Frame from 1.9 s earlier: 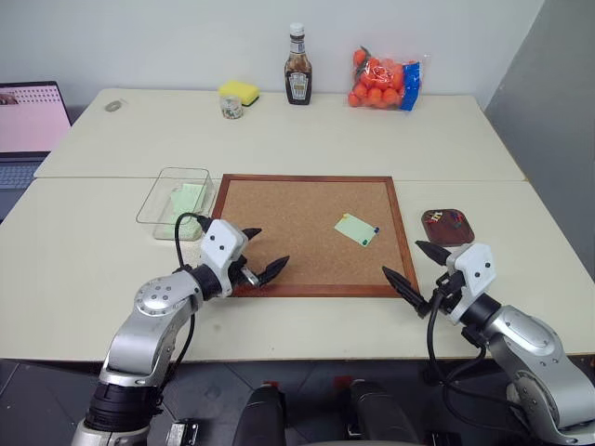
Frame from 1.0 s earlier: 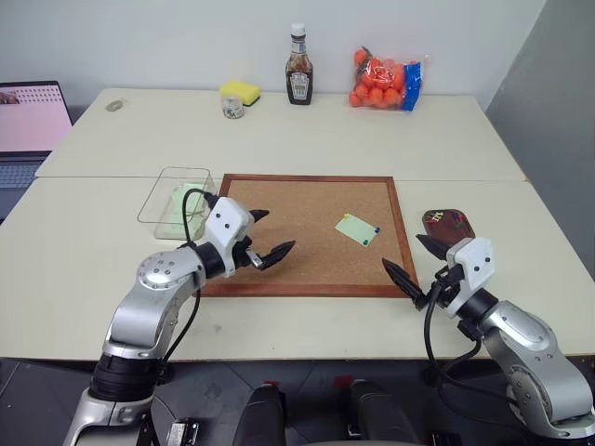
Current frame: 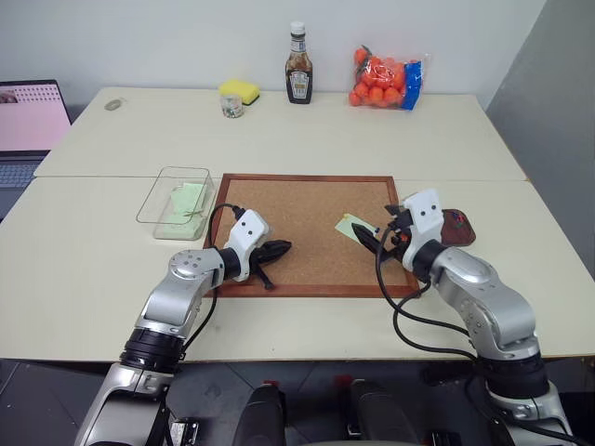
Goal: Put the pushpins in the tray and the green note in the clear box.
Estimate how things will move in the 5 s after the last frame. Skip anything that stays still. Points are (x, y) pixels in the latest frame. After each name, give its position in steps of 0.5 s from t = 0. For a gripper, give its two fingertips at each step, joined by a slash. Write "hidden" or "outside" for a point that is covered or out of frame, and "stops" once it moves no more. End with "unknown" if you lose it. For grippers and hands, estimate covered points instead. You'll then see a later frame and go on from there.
right gripper: (351, 223)/(385, 206) (328, 220)/(356, 206) (331, 216)/(350, 208) (340, 215)/(347, 211) (342, 208)/(349, 204) (339, 211)/(351, 206) (341, 216)/(348, 212) (343, 216)/(347, 213) (344, 203)/(348, 200) (408, 193)/(412, 190) (412, 205)/(423, 201)

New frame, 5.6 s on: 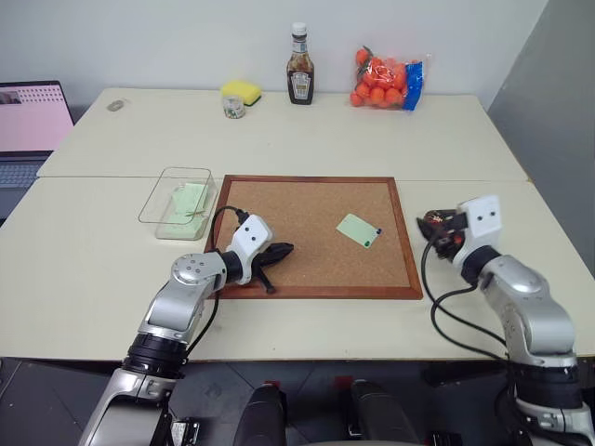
blue pushpin: (379, 231) (379, 231) hidden hidden hidden hidden hidden hidden hidden hidden (443, 235)
right gripper: (416, 218)/(437, 213) (375, 226)/(394, 221) (369, 229)/(384, 224) (374, 229)/(382, 225) (380, 223)/(384, 221) (405, 212)/(409, 210) (449, 226)/(455, 223) (432, 227)/(448, 221) (401, 230)/(422, 222) (377, 237)/(394, 230) (361, 242)/(370, 238)

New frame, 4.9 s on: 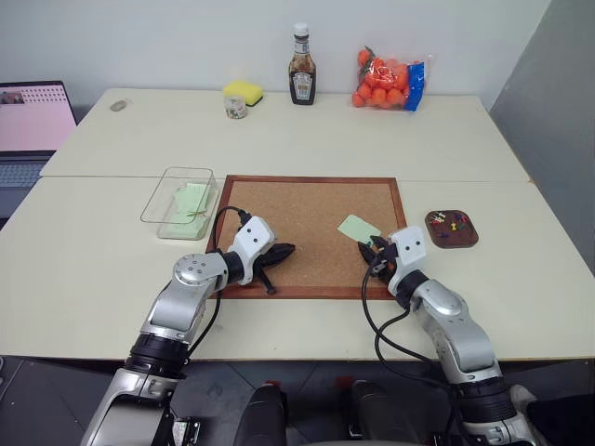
green paper note: (359, 230) (360, 229) (364, 222) (364, 205) (356, 200) (338, 199) (330, 201) (328, 203) (325, 204) (320, 203) (313, 197)
left gripper: (293, 245)/(296, 248) (293, 245)/(296, 248) (293, 241)/(297, 245) (296, 219)/(305, 232) (306, 200)/(321, 228) (321, 186)/(333, 219) (328, 189)/(333, 207) (330, 199)/(331, 203) (328, 202)/(328, 205) (321, 202)/(322, 205) (312, 197)/(313, 200)
right gripper: (358, 242)/(371, 236) (366, 241)/(370, 238) (371, 230)/(375, 227) (370, 214)/(374, 212) (364, 208)/(367, 205) (345, 207)/(348, 203) (336, 205)/(339, 201) (339, 199)/(341, 196) (368, 197)/(372, 193) (434, 203)/(439, 199) (428, 204)/(445, 197)

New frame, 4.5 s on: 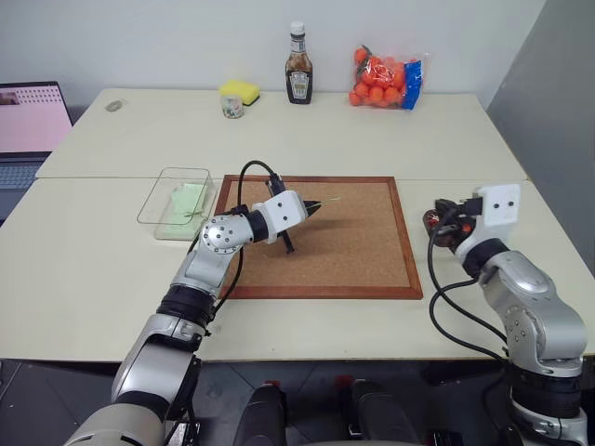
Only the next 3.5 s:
green paper note: (320, 203) (313, 197) (306, 191) (273, 176) (193, 177) (184, 195) stops
left gripper: (321, 202)/(322, 205) (312, 197)/(313, 200) (303, 192)/(304, 195) (269, 179)/(270, 182) (191, 186)/(193, 188) (163, 185)/(177, 191) (211, 174)/(236, 190) (248, 171)/(277, 191)
right gripper: (434, 203)/(439, 199) (428, 204)/(445, 197) (422, 205)/(451, 196) (384, 214)/(417, 195) (291, 220)/(314, 187) (271, 229)/(292, 193) (295, 226)/(319, 192) (329, 226)/(357, 197)

